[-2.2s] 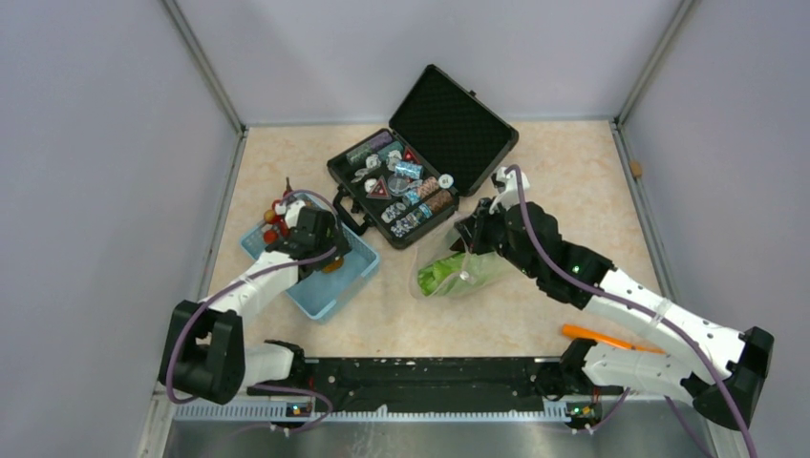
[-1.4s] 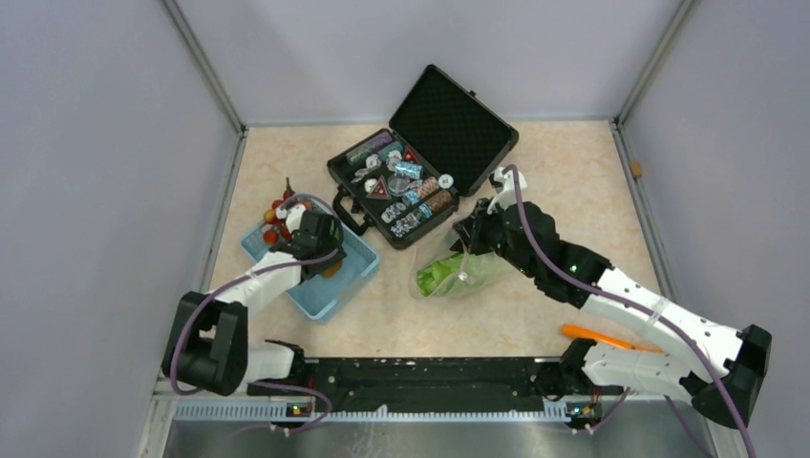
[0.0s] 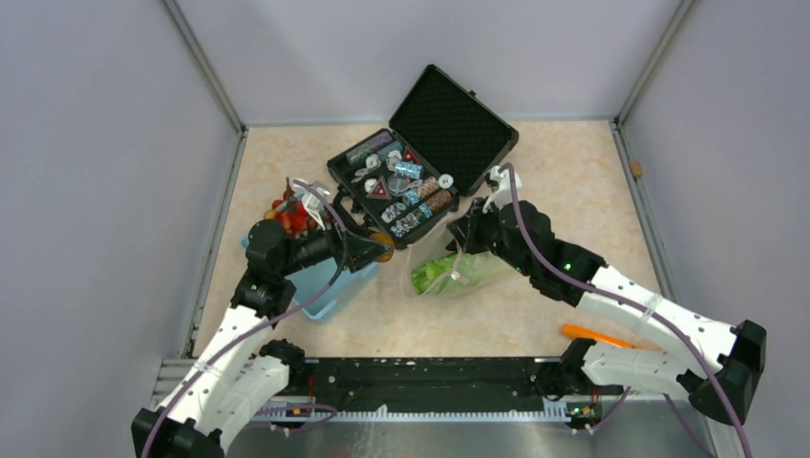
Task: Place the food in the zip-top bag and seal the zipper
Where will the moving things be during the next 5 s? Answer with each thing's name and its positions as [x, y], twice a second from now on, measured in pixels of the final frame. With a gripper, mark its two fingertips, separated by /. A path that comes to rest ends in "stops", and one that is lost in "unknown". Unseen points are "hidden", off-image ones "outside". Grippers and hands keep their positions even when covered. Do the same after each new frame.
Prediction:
clear zip-top bag with greens: [457, 262] [457, 261] [456, 260] [454, 257] [453, 254] [460, 253] [472, 252] [493, 247] [514, 253] [496, 261] [485, 262]
orange-brown round fruit: [381, 247] [407, 247] [430, 247] [433, 242] [440, 252] [449, 251] [459, 252] [481, 247] [508, 246] [487, 244] [472, 243]
robot's left gripper: [384, 236]/[392, 246] [421, 243]/[432, 257] [430, 241]/[444, 250] [429, 235]/[446, 242] [428, 233]/[449, 243] [419, 227]/[444, 242] [373, 218]/[404, 227] [351, 234]/[386, 233] [313, 235]/[348, 225] [300, 248]/[333, 234] [301, 246]/[328, 230]
robot's right gripper: [448, 224]/[449, 223] [446, 224]/[447, 224] [446, 224]/[447, 224] [444, 224]/[445, 224] [442, 223]/[444, 223] [459, 218]/[460, 218] [486, 192]/[488, 191] [524, 187]/[525, 187] [526, 190]/[527, 190] [476, 220]/[477, 220] [469, 221]/[470, 221]

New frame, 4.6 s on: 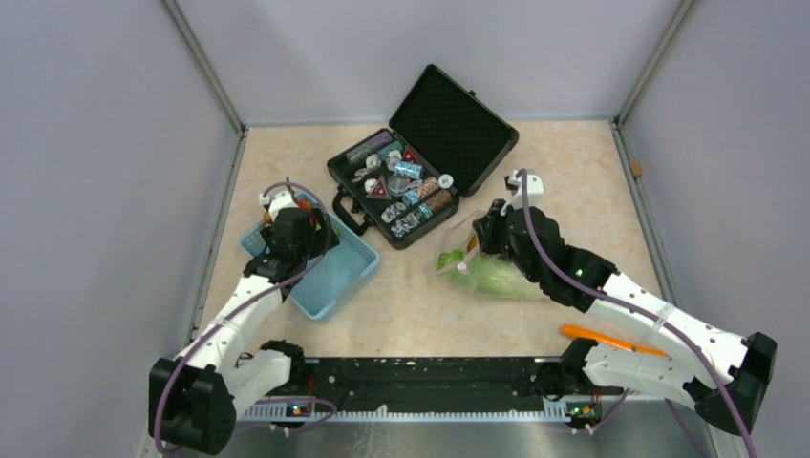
clear zip-top bag with greens: [490, 263] [484, 262] [480, 261] [480, 261] [479, 261] [478, 262] [476, 262] [476, 262] [475, 260] [475, 258] [463, 259]
orange-brown round fruit: [480, 243] [470, 243] [464, 243] [464, 243] [464, 244] [463, 244] [460, 244] [458, 244] [454, 242] [450, 239] [445, 247]
green round fruit: [321, 234] [327, 235] [326, 238] [327, 237] [339, 232] [356, 229] [396, 239] [433, 250] [435, 256] [437, 261] [444, 256]
robot's left gripper: [298, 247]/[330, 232] [301, 245]/[328, 230] [309, 241]/[333, 224] [313, 246]/[331, 233] [321, 241]/[339, 231] [342, 226]/[359, 223] [398, 247]/[411, 254] [424, 243]/[440, 253] [432, 237]/[448, 247] [427, 236]/[448, 250] [389, 218]/[417, 233]
robot's right gripper: [475, 221]/[476, 221] [467, 222]/[468, 222] [463, 223]/[464, 222] [462, 223]/[463, 223] [461, 223]/[462, 223] [458, 223]/[460, 223] [455, 226]/[456, 225] [454, 227]/[455, 226] [447, 225]/[448, 225] [452, 222]/[454, 222] [462, 215]/[463, 215]

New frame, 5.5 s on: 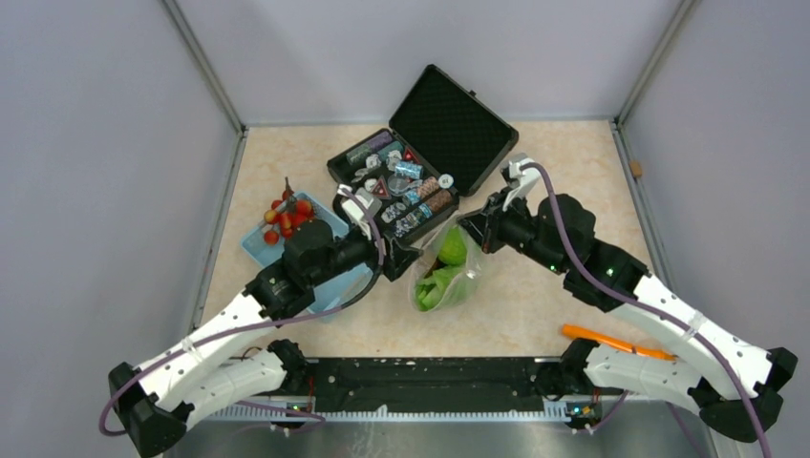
clear zip-top bag with greens: [448, 264] [454, 266] [453, 264] [450, 263] [448, 262] [445, 261] [443, 258] [440, 253] stops
orange-brown round fruit: [439, 262] [446, 267] [441, 264] [438, 262] [435, 261] [433, 260] [428, 256] [422, 250] [417, 245] stops
green round fruit: [452, 248] [454, 248] [452, 245] [449, 244] [446, 244] [443, 243] [441, 241] [439, 237] stops
robot's left gripper: [398, 230]/[422, 251] [413, 243]/[431, 265] [418, 249]/[434, 271] [418, 249]/[432, 260] [425, 250]/[432, 257] [430, 249]/[430, 249] [423, 235]/[423, 235] [419, 229]/[419, 229] [410, 223]/[410, 223] stops
robot's right gripper: [458, 217]/[459, 217] [452, 217]/[454, 216] [448, 215]/[449, 215] [445, 217]/[447, 216] [442, 217]/[443, 217] [441, 219]/[442, 219] [438, 229]/[454, 221] [461, 233]/[482, 219] [466, 262]/[483, 240] [452, 286]/[461, 258] [443, 274]/[454, 248]

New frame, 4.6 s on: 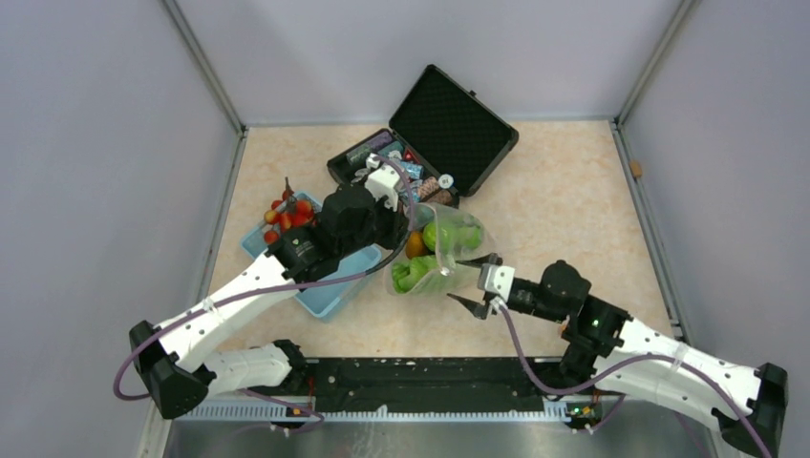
clear zip-top bag with greens: [437, 251] [438, 251] [438, 250] [429, 246] [421, 238] [436, 251] [456, 271] [463, 277] [463, 277] [458, 286] [439, 315]
orange-brown round fruit: [418, 244] [419, 244] [419, 244] hidden [395, 243] hidden hidden hidden hidden hidden [429, 299]
green round fruit: [435, 235] [436, 235] [438, 234] [423, 236] [414, 228] [423, 237] [437, 252] [445, 255] [447, 252] [439, 263] [407, 291]
robot's left gripper: [412, 223]/[412, 223] [414, 225]/[414, 225] [415, 225]/[415, 225] [397, 211]/[397, 211] [368, 203]/[368, 203] [359, 203]/[393, 225] [410, 221]/[425, 262] [428, 224]/[435, 254] [414, 202]/[426, 243] [420, 224]/[423, 268] [416, 251]/[418, 267]
robot's right gripper: [447, 291]/[455, 262] [444, 273]/[452, 250] [446, 264]/[446, 263] [457, 248]/[458, 248] [474, 228]/[475, 228] [457, 242]/[457, 241] [447, 240]/[447, 239] [443, 247]/[443, 246] [441, 250]/[441, 249] [441, 252]/[441, 251] [434, 290]/[442, 253]

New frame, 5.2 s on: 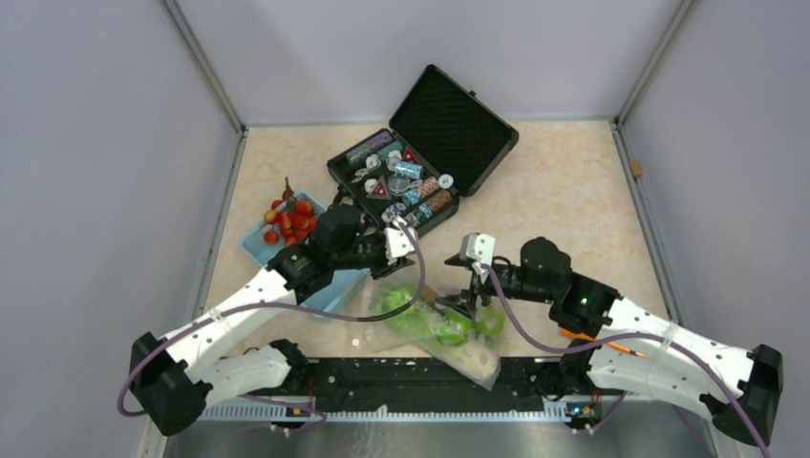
clear zip-top bag with greens: [432, 325] [429, 320] [429, 318] [430, 312] [431, 307] [421, 278] [429, 248] [430, 240] [430, 236] [431, 238] [432, 246]
orange-brown round fruit: [429, 299] [430, 295] [429, 294] [426, 292] [424, 289] [410, 277] hidden hidden hidden [413, 223] hidden
green round fruit: [396, 301] [396, 277] [393, 274] [392, 274] [391, 273] [387, 259] [390, 251] [393, 245] [396, 241] [403, 239] [419, 240]
robot's left gripper: [412, 249]/[414, 262] [356, 227]/[386, 247] [364, 275]/[393, 283] [383, 278]/[396, 282] [397, 285]/[397, 285] [400, 208]/[400, 208] [443, 205]/[443, 205] [439, 194]/[439, 194] [443, 193]/[443, 193] [447, 192]/[447, 192] [409, 185]/[443, 187]
robot's right gripper: [435, 298]/[443, 263] [421, 301]/[433, 267] [420, 297]/[435, 264] [421, 294]/[436, 262] [423, 291]/[439, 260] [434, 273]/[457, 240] [426, 276]/[448, 242] [423, 269]/[443, 235] [408, 260]/[423, 236] [416, 234]/[417, 233] [435, 234]/[436, 233]

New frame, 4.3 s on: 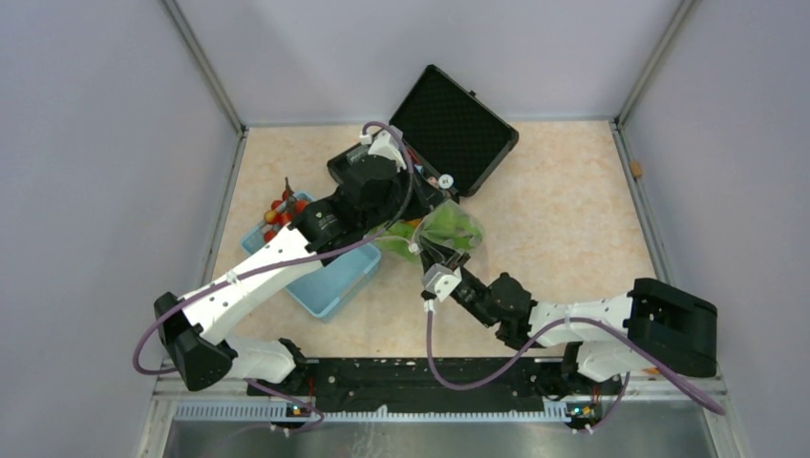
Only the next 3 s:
clear zip-top bag with greens: [430, 234] [431, 243] [433, 252] [438, 256] [444, 259] [450, 262] [454, 262]
green round fruit: [397, 238] [413, 240] [428, 241] [437, 242] [445, 243] [452, 243] [456, 242]
robot's left gripper: [446, 195]/[446, 195] [430, 193]/[450, 190] [401, 187]/[429, 215] [426, 239]/[429, 282] [447, 241]/[450, 267] [457, 251]/[457, 251] [466, 240]/[466, 240]
robot's right gripper: [415, 239]/[418, 236] [422, 235]/[423, 234] [445, 249]/[446, 248] [455, 254]/[455, 253] [461, 248]/[461, 247] [473, 243]/[473, 242] [474, 244]/[490, 221]

